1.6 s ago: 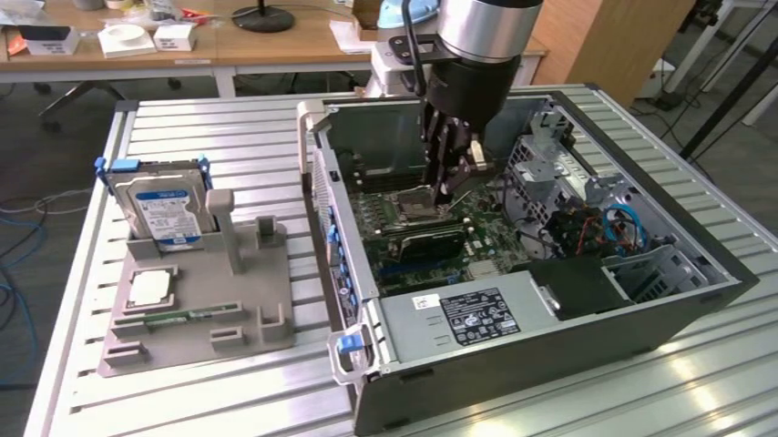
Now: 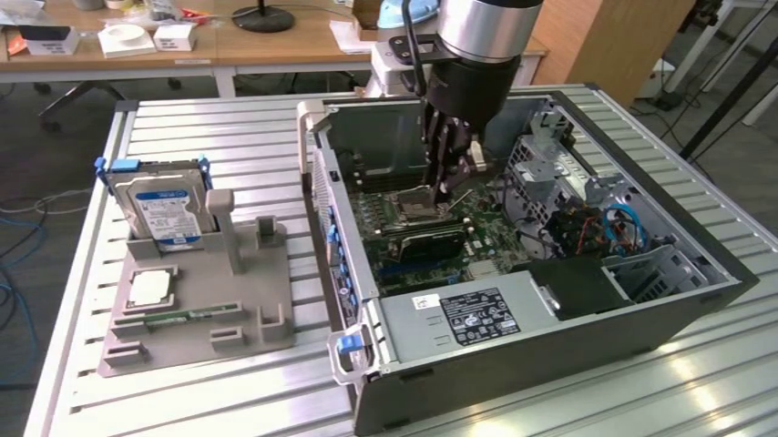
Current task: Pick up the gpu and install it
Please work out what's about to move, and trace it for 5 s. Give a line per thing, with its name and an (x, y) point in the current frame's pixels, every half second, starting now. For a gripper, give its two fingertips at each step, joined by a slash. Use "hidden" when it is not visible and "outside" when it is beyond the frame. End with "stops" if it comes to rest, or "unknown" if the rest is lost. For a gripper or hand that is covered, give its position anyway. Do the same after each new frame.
gripper: (431, 185)/(439, 204) (433, 192)/(436, 198) (435, 194)/(435, 195) (435, 195)/(435, 195) (433, 200)/(434, 200) (432, 204)/(432, 204) (431, 208)/(431, 208) (430, 212)/(430, 212) (429, 216)/(429, 216) (428, 220)/(428, 220) (427, 223)/(428, 223)

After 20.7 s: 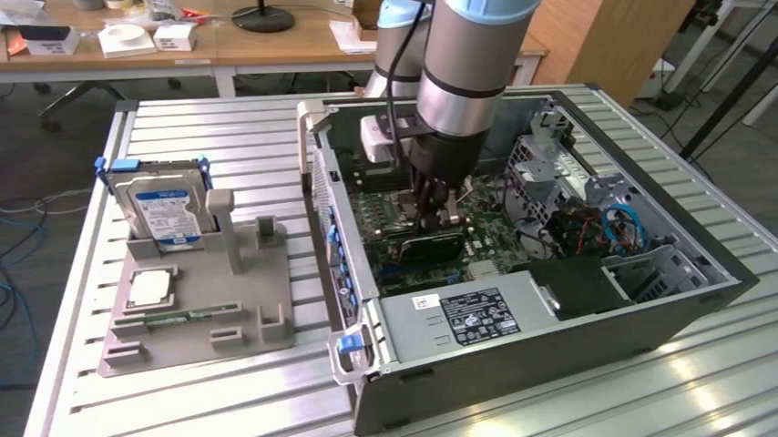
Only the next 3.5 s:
gripper: (421, 233)/(421, 233) (423, 228)/(423, 228) (425, 221)/(425, 221) (427, 212)/(427, 213) (429, 205)/(430, 206) (432, 200)/(432, 200) (434, 194)/(434, 194) (434, 192)/(434, 192)

